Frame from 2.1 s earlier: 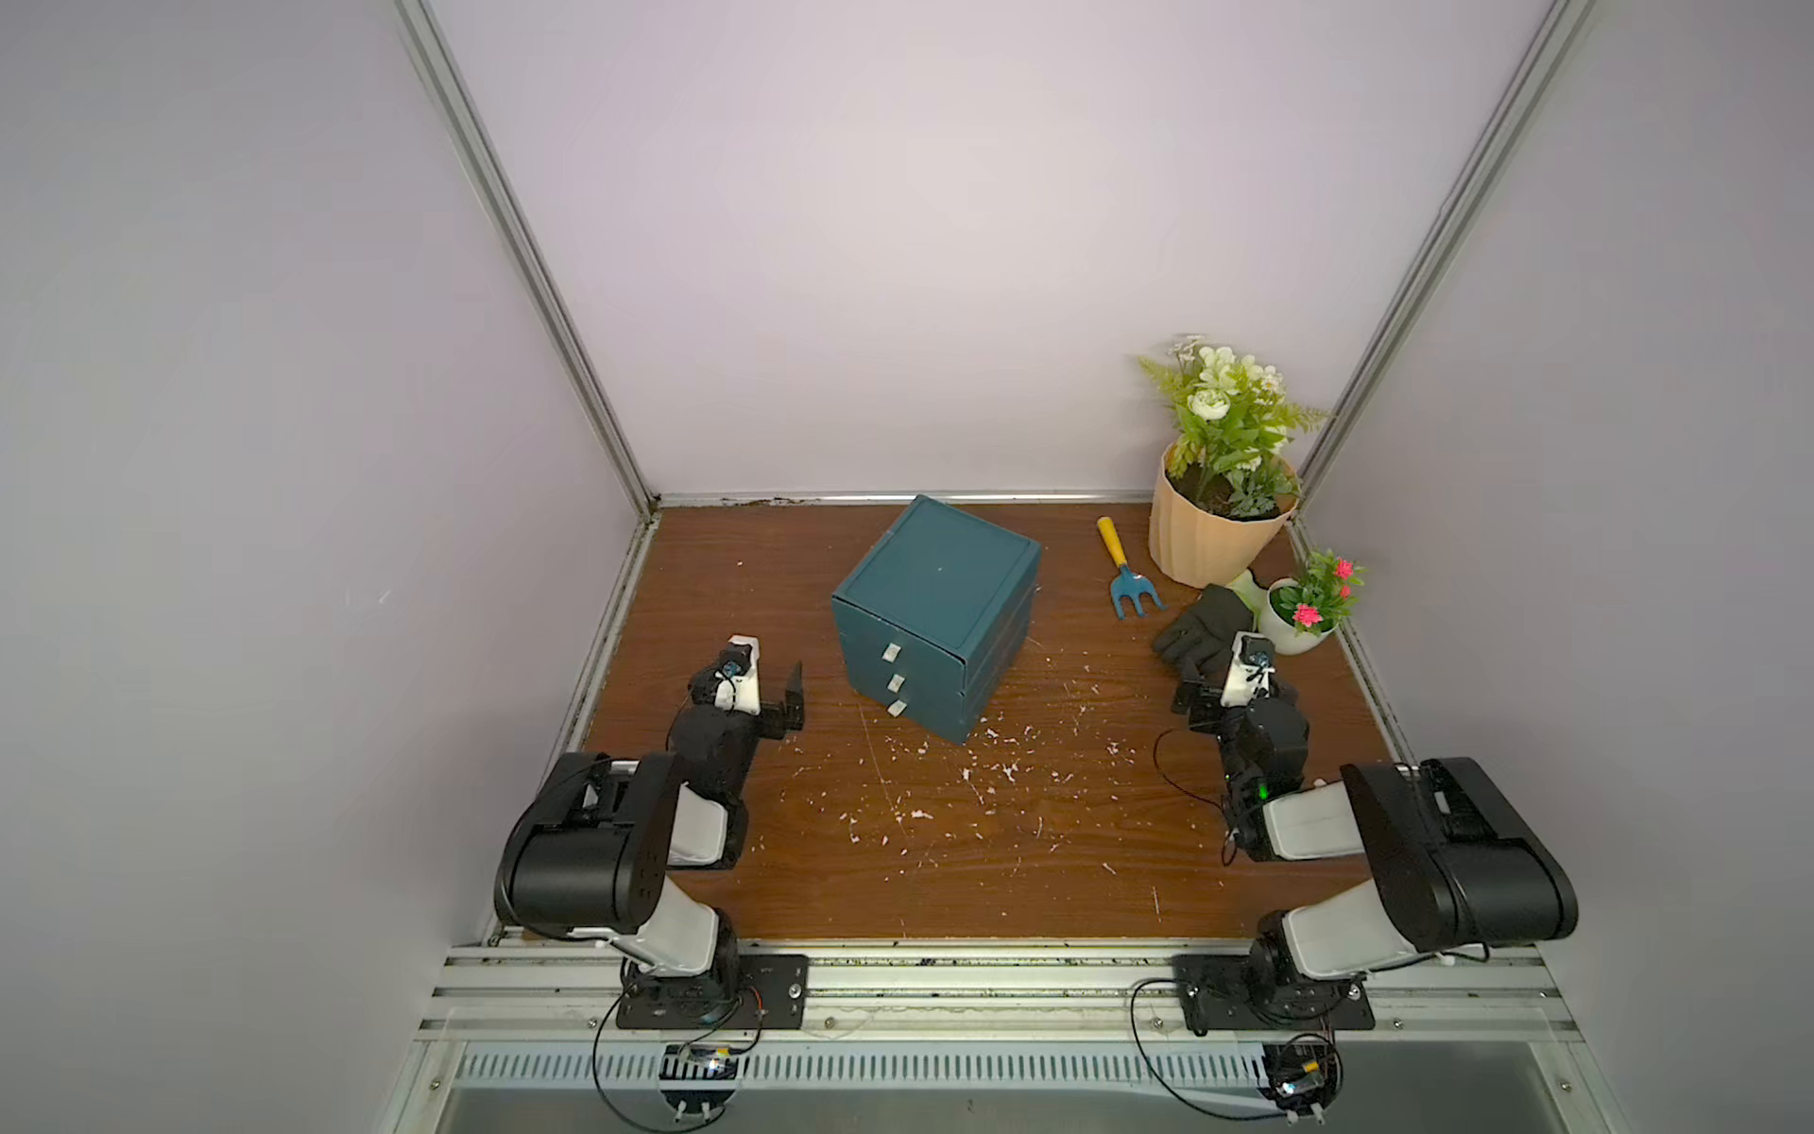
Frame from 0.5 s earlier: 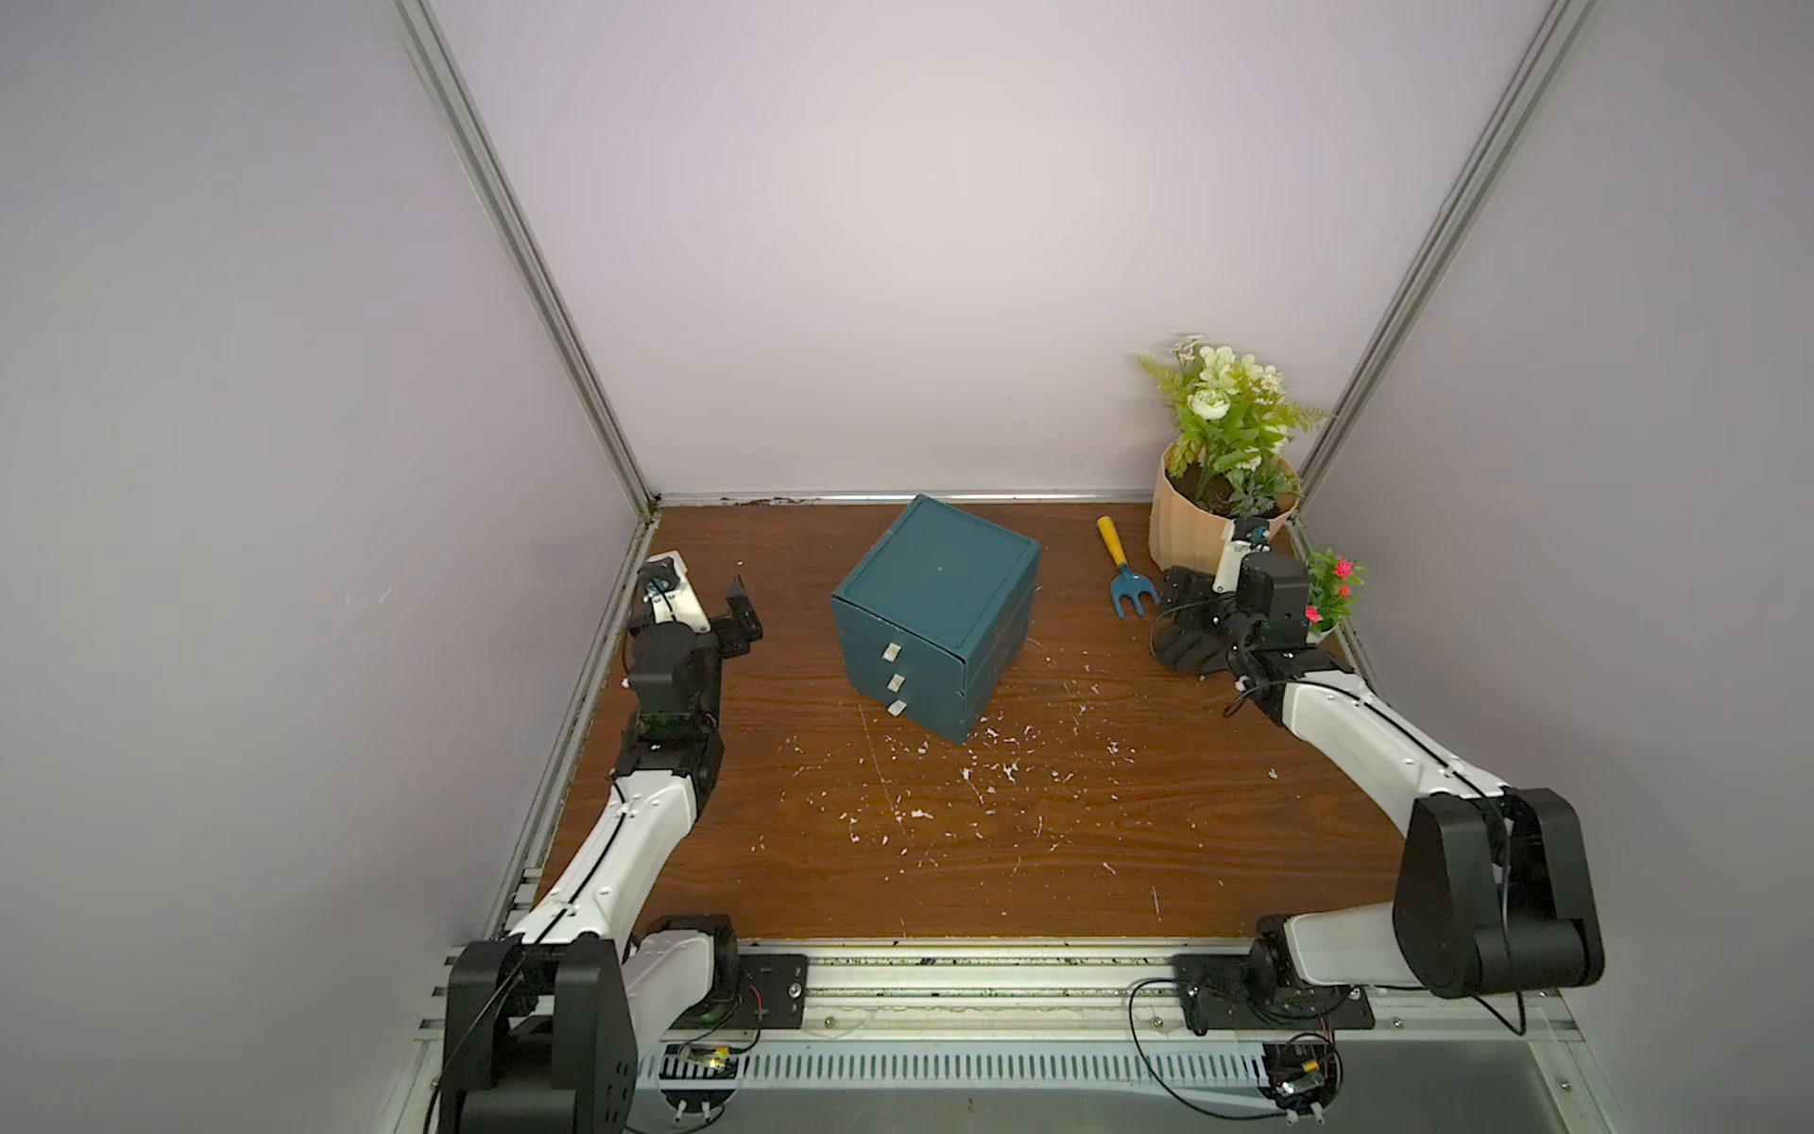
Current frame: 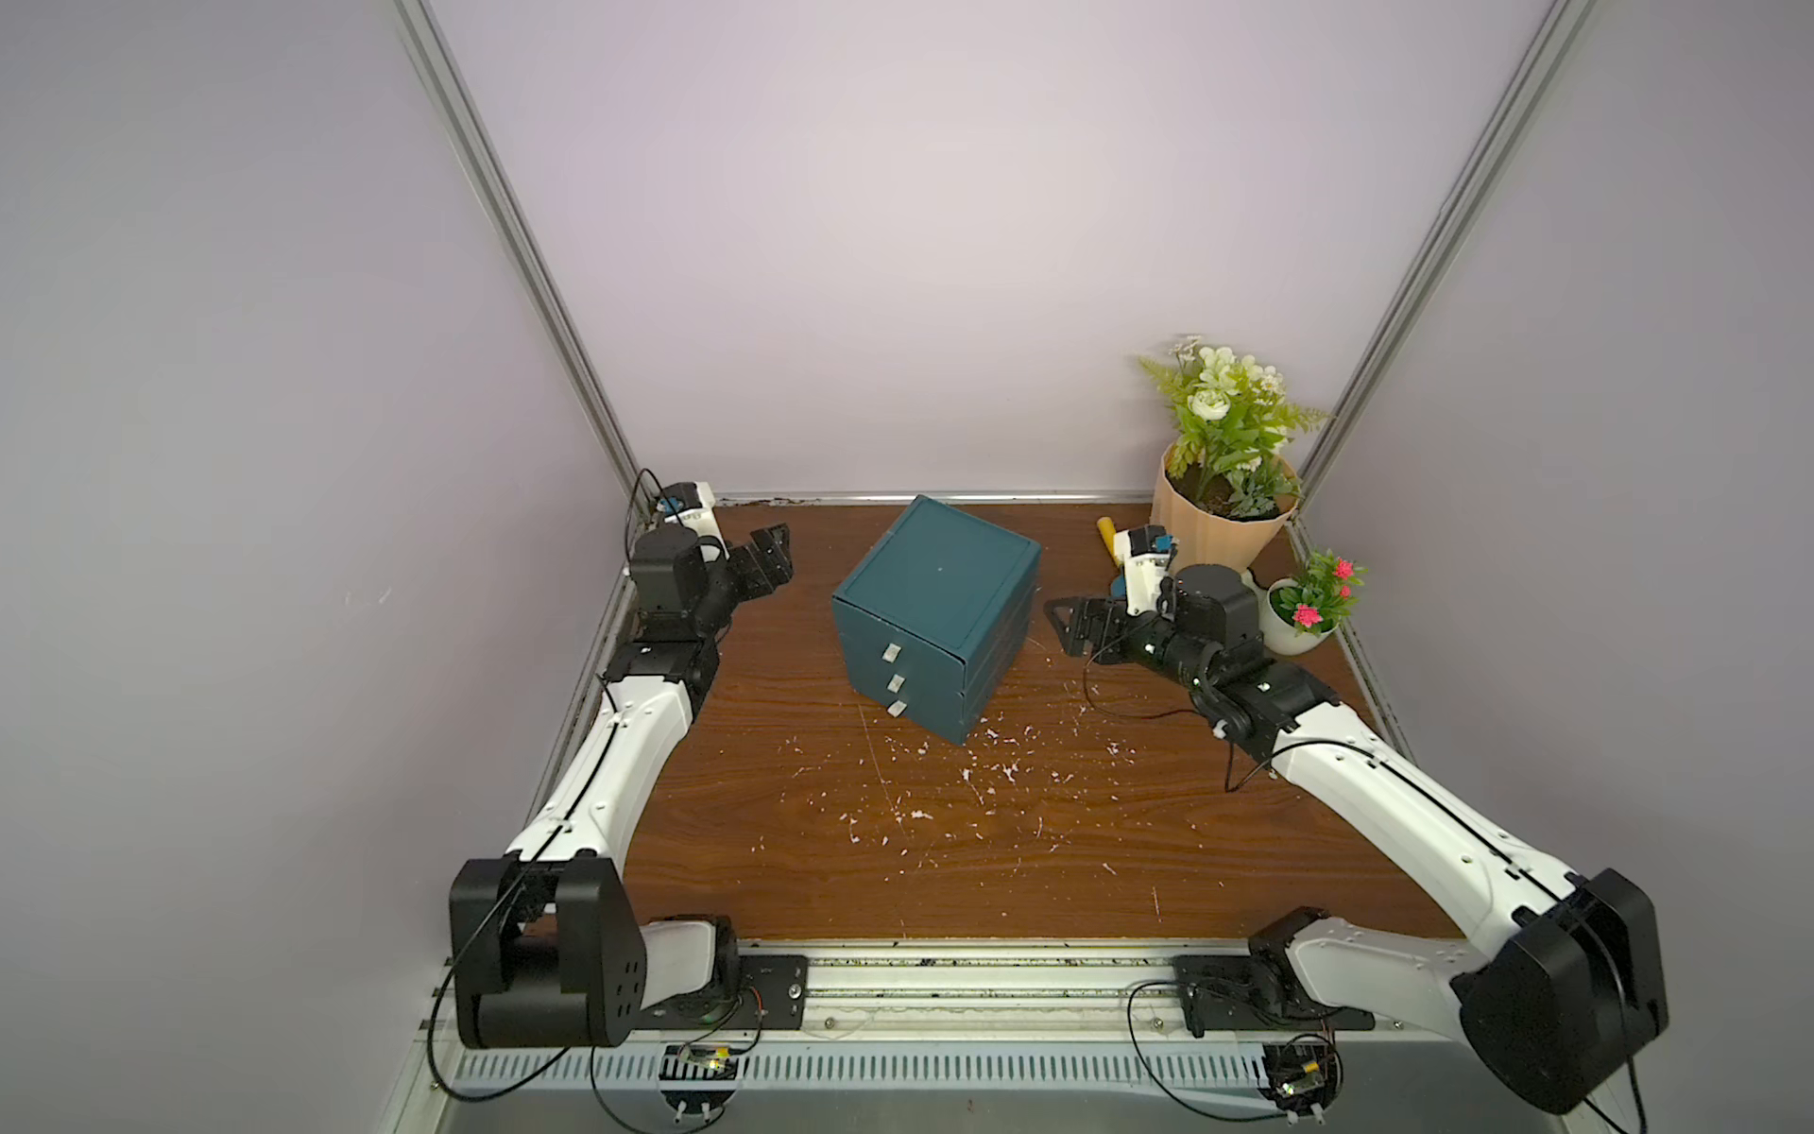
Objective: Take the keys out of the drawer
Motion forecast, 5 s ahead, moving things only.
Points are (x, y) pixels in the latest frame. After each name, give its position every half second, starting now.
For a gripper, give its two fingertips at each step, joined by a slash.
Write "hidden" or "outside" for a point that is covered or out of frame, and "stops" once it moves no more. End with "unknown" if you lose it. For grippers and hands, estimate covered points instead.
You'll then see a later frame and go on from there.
teal drawer cabinet: (938, 615) (935, 615) (935, 618) (935, 620) (938, 621) (944, 611) (940, 598) (929, 589) (920, 589) (903, 593) (898, 595)
teal drawer with pull tab: (938, 593) (935, 593) (935, 596) (935, 600) (938, 601) (944, 592) (940, 578) (929, 569) (920, 569) (903, 573) (898, 576)
robot's left gripper: (737, 543)/(786, 526) (809, 559)/(843, 546) (829, 581)/(860, 571) (843, 594)/(876, 587) (846, 604)/(876, 597) (858, 602)/(885, 592) (864, 592)/(890, 579) (857, 568)/(885, 552) (845, 562)/(873, 545) (826, 560)/(860, 540) (795, 575)/(827, 554)
robot's right gripper: (1046, 603)/(1095, 603) (978, 628)/(1022, 625) (958, 616)/(1004, 616) (959, 619)/(1006, 621) (966, 620)/(1013, 624) (974, 591)/(1018, 600) (962, 542)/(996, 553) (951, 539)/(985, 550) (947, 554)/(982, 563) (932, 570)/(970, 579) (940, 561)/(982, 567)

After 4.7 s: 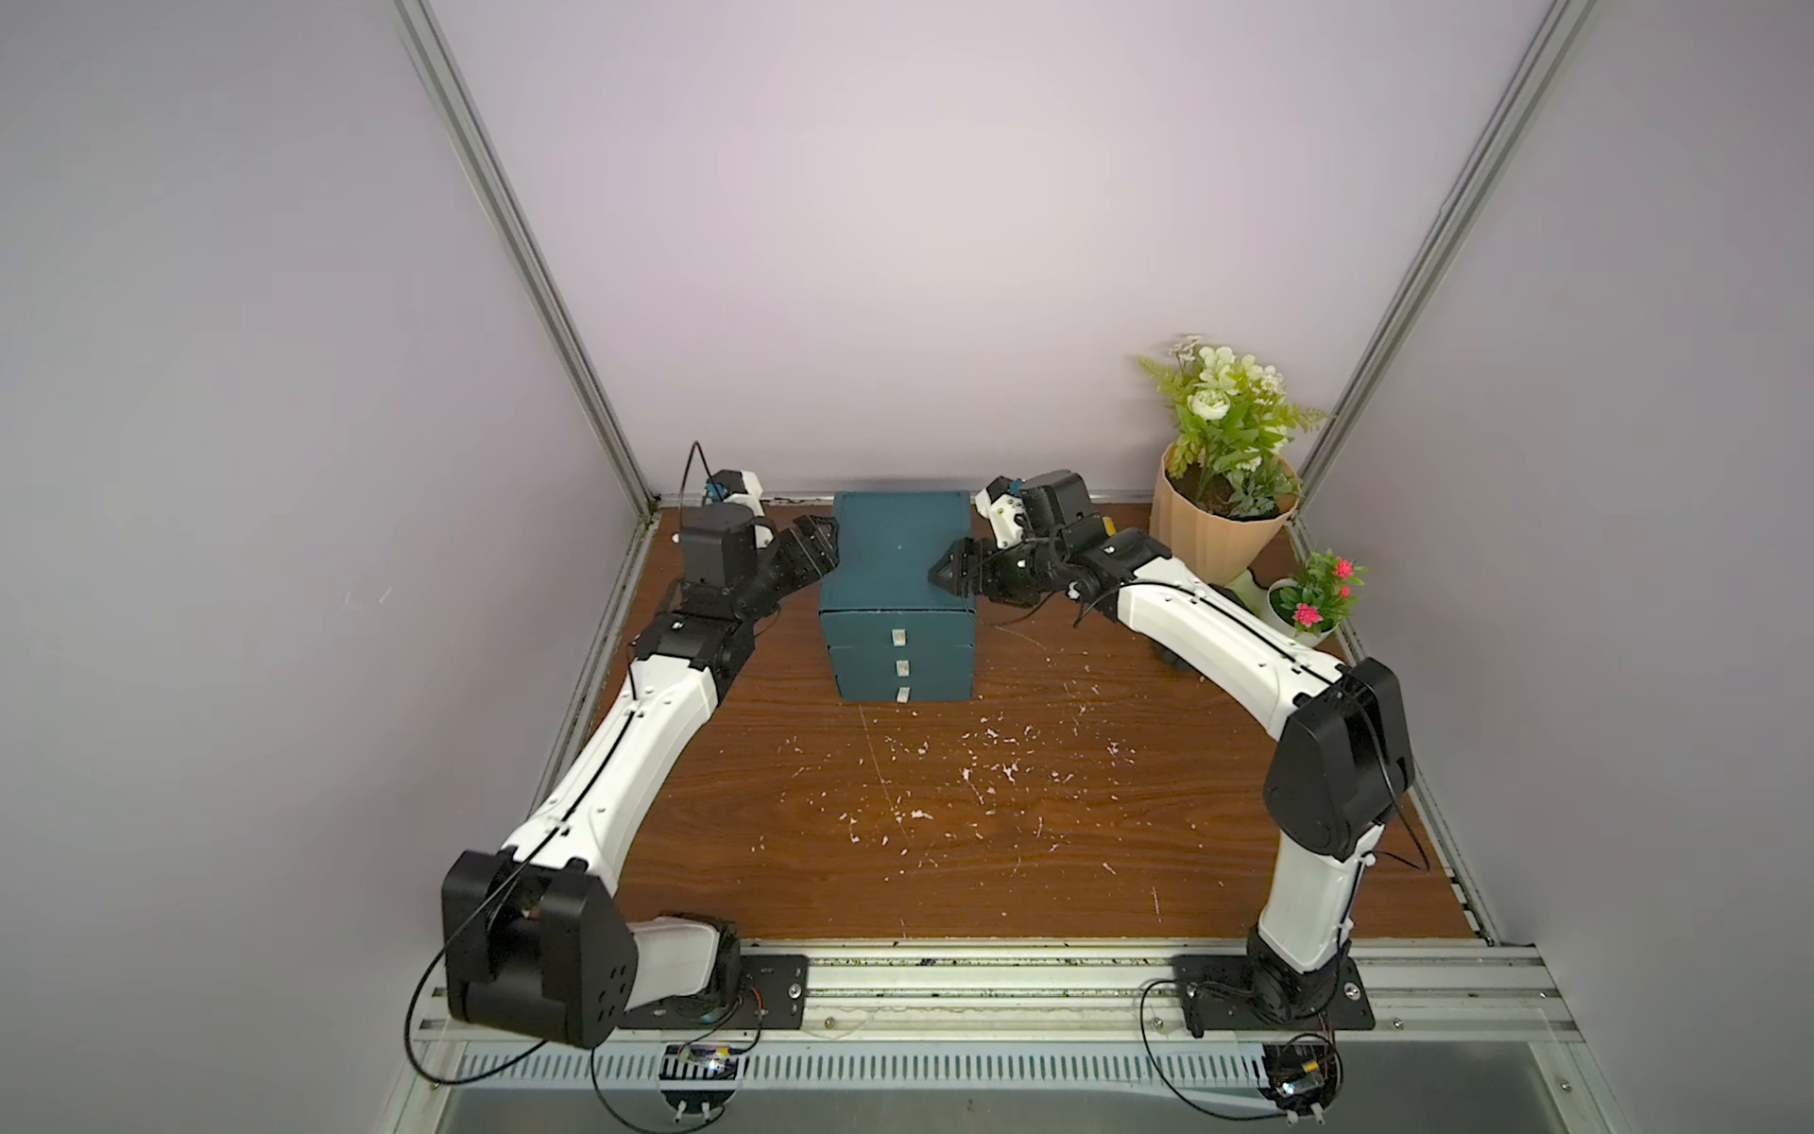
teal drawer with pull tab: (898, 576) (898, 576) (898, 576) (898, 576) (898, 576) (898, 576) (898, 577) (898, 581) (897, 588) (896, 598) (893, 612)
robot's left gripper: (792, 541)/(830, 520) (861, 646)/(881, 628) (898, 650)/(902, 636) (906, 649)/(910, 634) (902, 650)/(905, 639) (905, 645)/(907, 637) (902, 641)/(902, 641) (899, 647)/(899, 647) (892, 661)/(892, 661) (894, 672)/(894, 672) (891, 689)/(891, 689)
robot's right gripper: (929, 575)/(969, 584) (963, 556)/(1001, 559) (964, 576)/(993, 578) (968, 576)/(998, 577) (968, 577)/(997, 579) (968, 577)/(999, 578) (970, 576)/(1000, 578) (959, 586)/(984, 589) (957, 588)/(969, 593) (950, 616)/(951, 620) (950, 620)/(952, 625)

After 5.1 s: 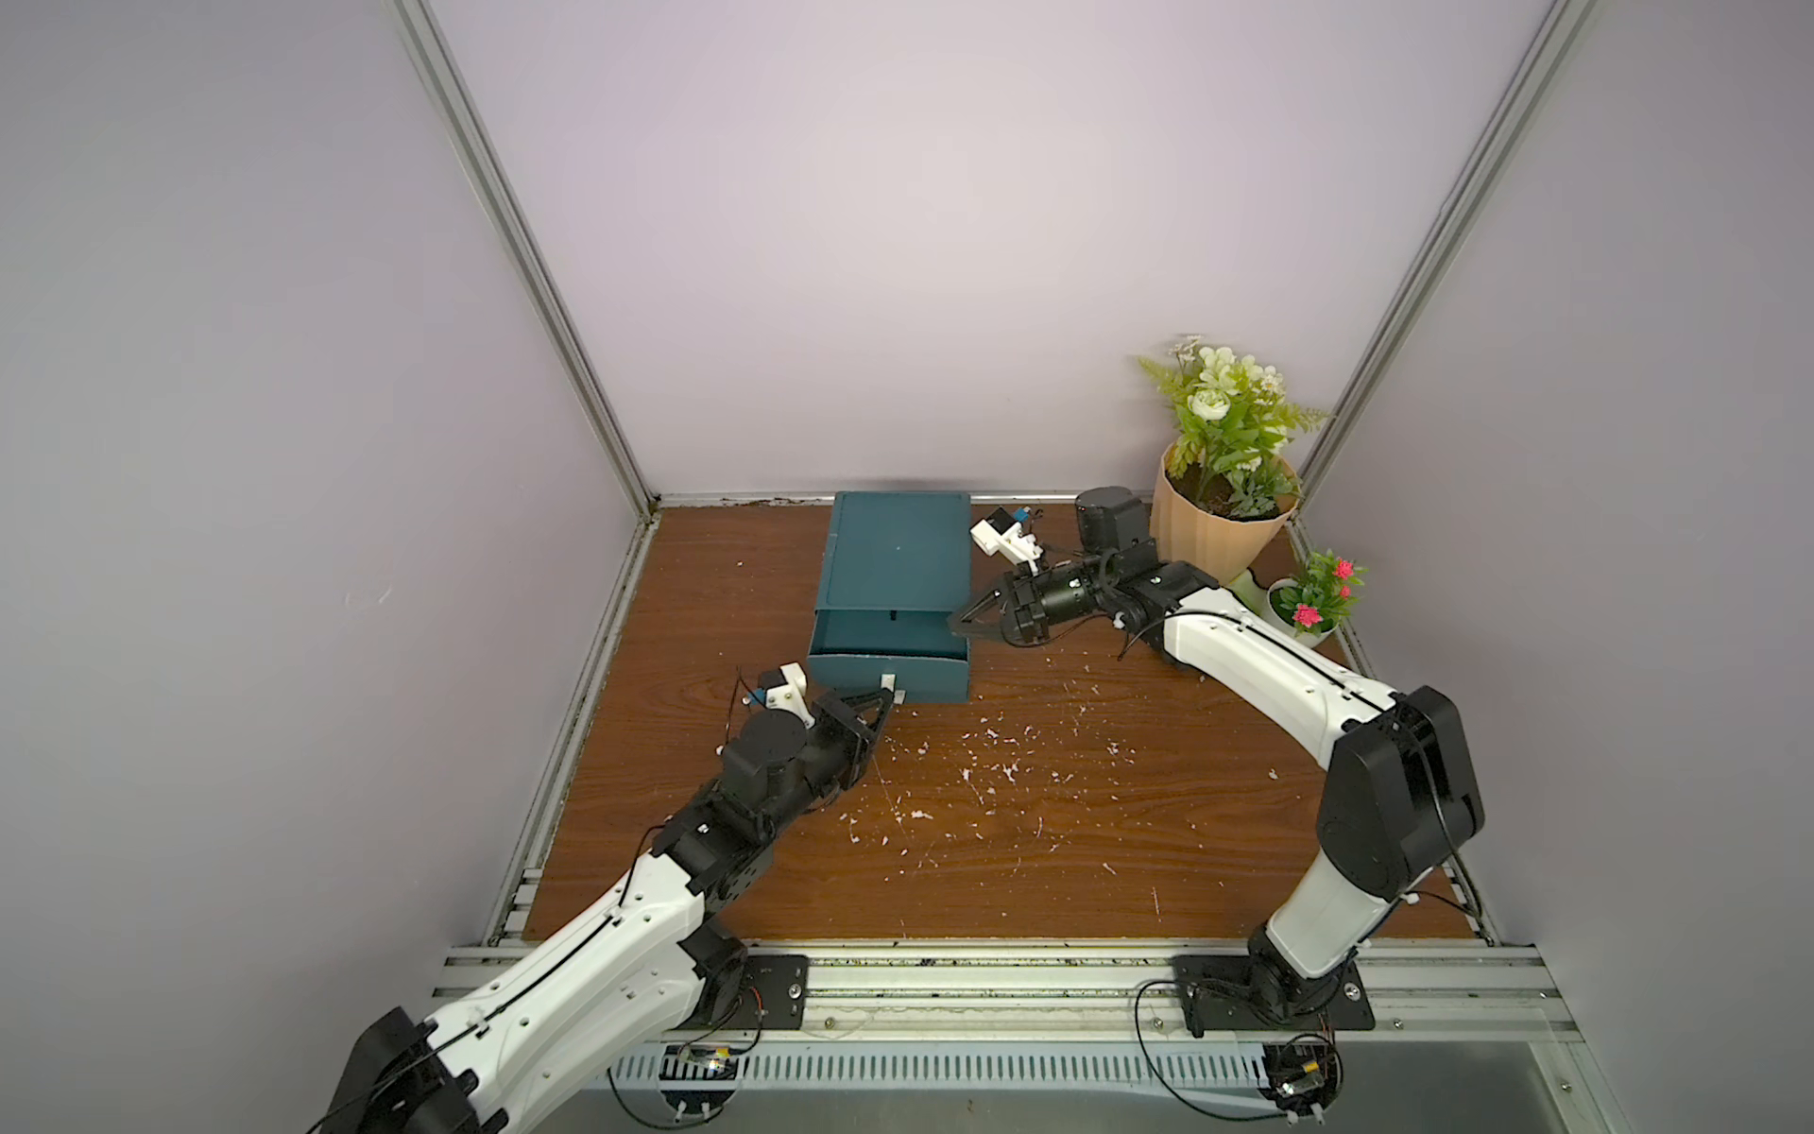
robot's left gripper: (889, 693)/(889, 693) (886, 719)/(895, 697) (884, 679)/(896, 651) (863, 696)/(871, 657) (847, 712)/(852, 670) (843, 703)/(847, 673) (836, 719)/(841, 688) (852, 691)/(859, 648) (859, 710)/(864, 669) (873, 716)/(880, 676) (872, 729)/(879, 688)
robot's right gripper: (951, 620)/(952, 625) (950, 616)/(952, 621) (953, 606)/(957, 609) (965, 602)/(970, 604) (972, 597)/(981, 599) stops

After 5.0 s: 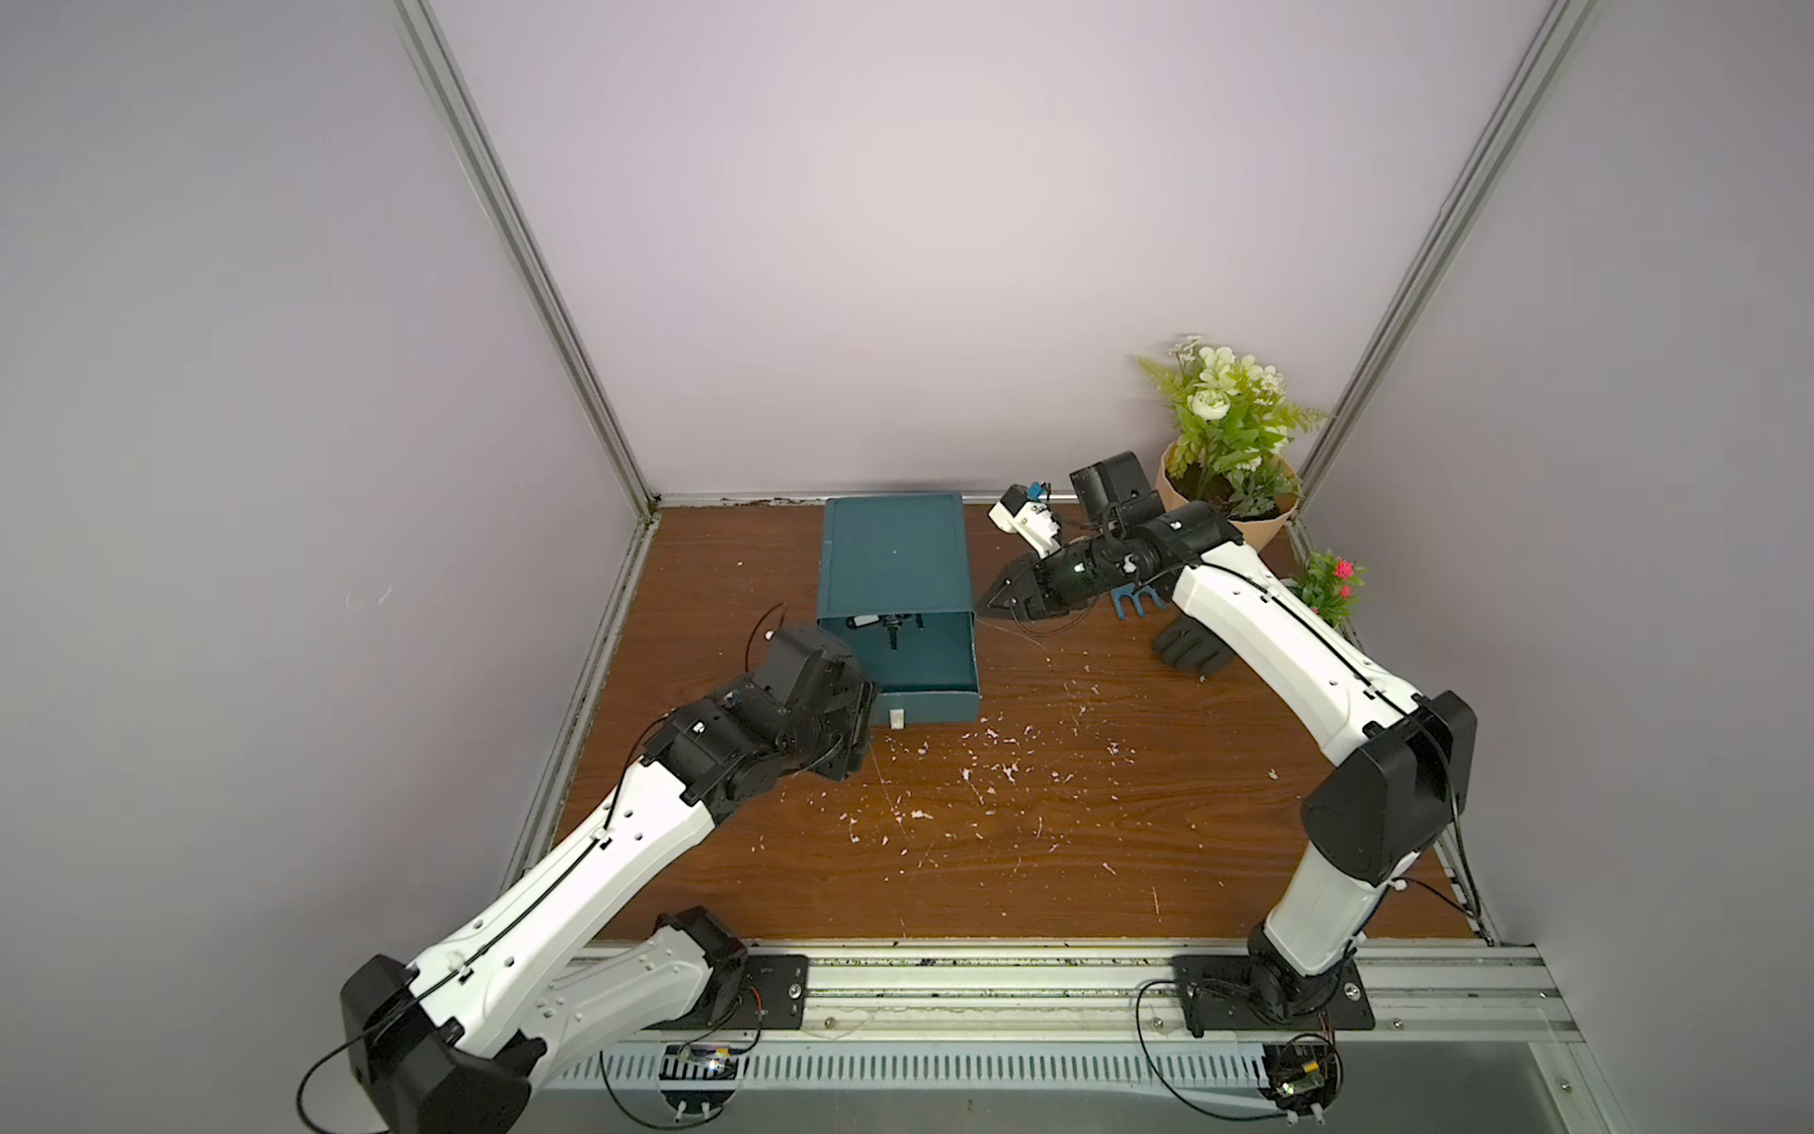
robot's left gripper: (872, 729)/(879, 688) (891, 749)/(899, 707) (893, 755)/(901, 712) (896, 764)/(904, 721) (901, 751)/(908, 706) (893, 761)/(900, 715) (896, 764)/(903, 719) (891, 778)/(900, 733) (892, 770)/(903, 722) (848, 662)/(864, 621) (759, 624)/(796, 592)
robot's right gripper: (976, 606)/(989, 605) (974, 615)/(986, 615) (970, 630)/(983, 630) (959, 634)/(972, 632) (959, 637)/(972, 636) (961, 638)/(975, 636) (961, 636)/(974, 634) (961, 636)/(974, 634) (958, 634)/(972, 632) (931, 597)/(931, 597) (883, 638)/(897, 626)

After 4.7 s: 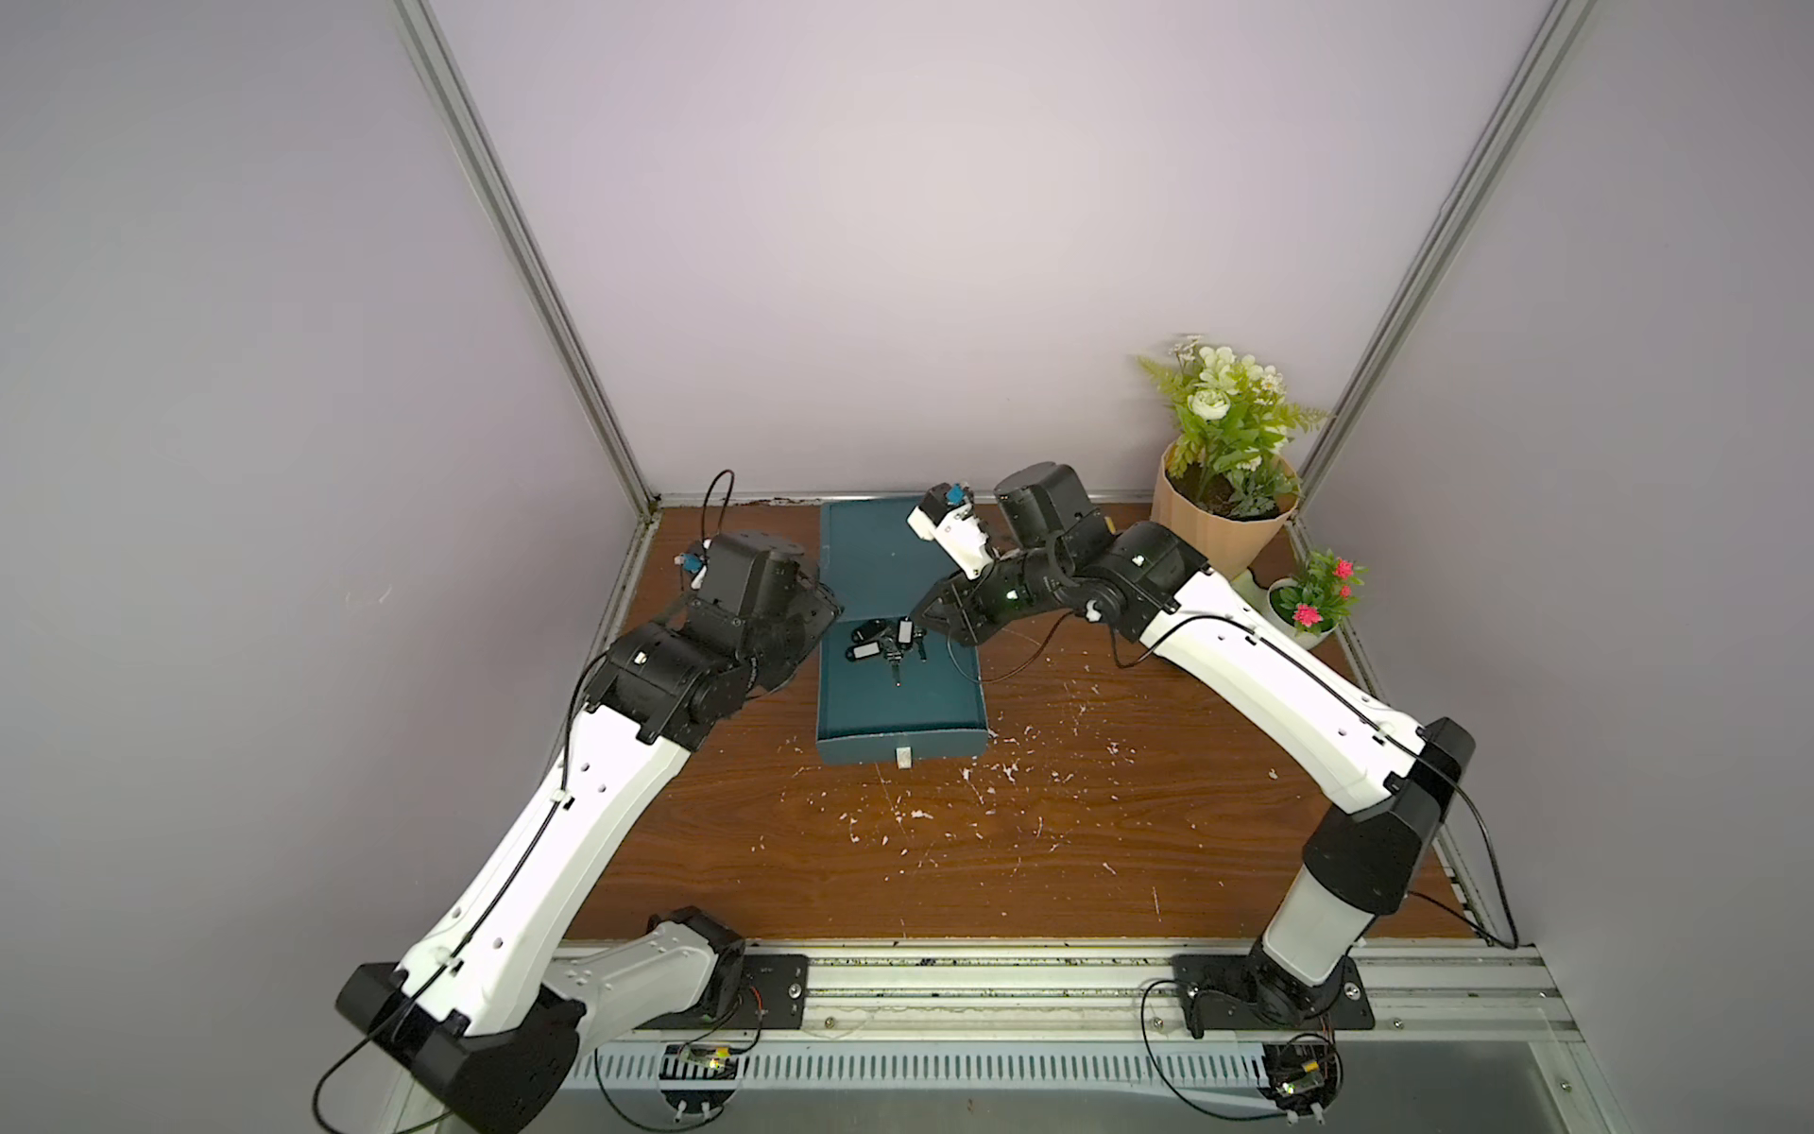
small key bunch: (876, 655) (876, 655) (876, 655) (876, 654) (876, 652) (876, 655) (876, 655) (876, 655) (877, 658) (882, 657) (924, 630)
robot's left gripper: (798, 625)/(826, 589) (748, 651)/(788, 620) (749, 665)/(788, 636) (755, 676)/(795, 649) (754, 665)/(798, 642) (756, 667)/(801, 643) (759, 669)/(806, 649) (762, 669)/(810, 651) (765, 664)/(812, 647) (770, 643)/(816, 626) (786, 598)/(830, 584)
robot's right gripper: (909, 616)/(916, 611) (882, 641)/(896, 626) (886, 643)/(900, 626) (875, 652)/(892, 632) (875, 647)/(887, 632) (871, 658)/(881, 646) (863, 642)/(881, 623) (876, 651)/(893, 633) (881, 645)/(883, 643) (881, 635)/(882, 634) (909, 586)/(910, 585)

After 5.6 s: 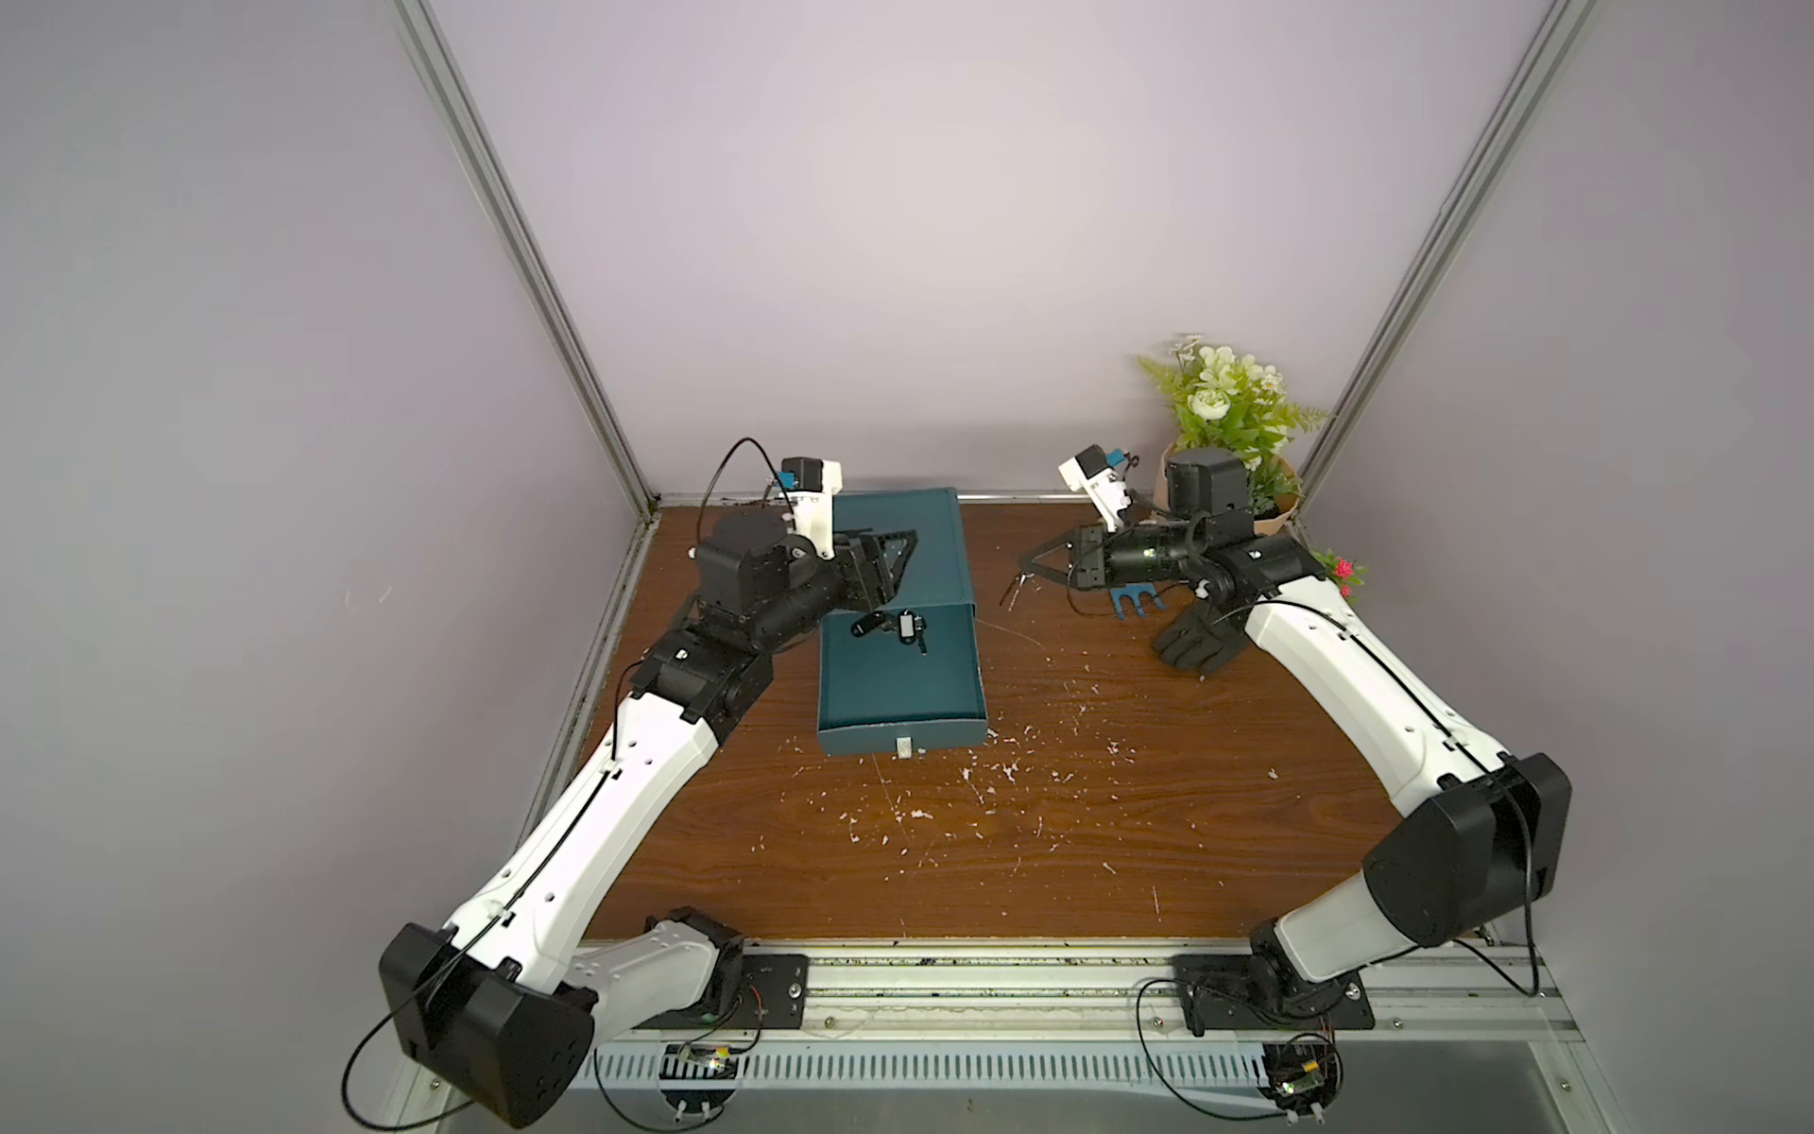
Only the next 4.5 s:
small key bunch: (1015, 587) (1075, 650) (1086, 695) (1088, 695) (1088, 695) (1088, 695) (1088, 695) (1088, 695) hidden hidden
robot's left gripper: (877, 535)/(914, 535) (946, 559)/(981, 568) (924, 580)/(963, 589) (879, 622)/(919, 612) (850, 715)/(882, 687) (852, 776)/(878, 737) (852, 763)/(869, 715) (854, 771)/(865, 722) stops
robot's right gripper: (1026, 558)/(1026, 558) (1079, 638)/(1080, 638) (1080, 670)/(1094, 670) (1050, 579)/(1069, 577) (925, 568)/(945, 555) (908, 605)/(927, 589) (922, 619)/(941, 602) (920, 623)/(939, 605) (911, 641)/(916, 635) (909, 635)/(910, 634)

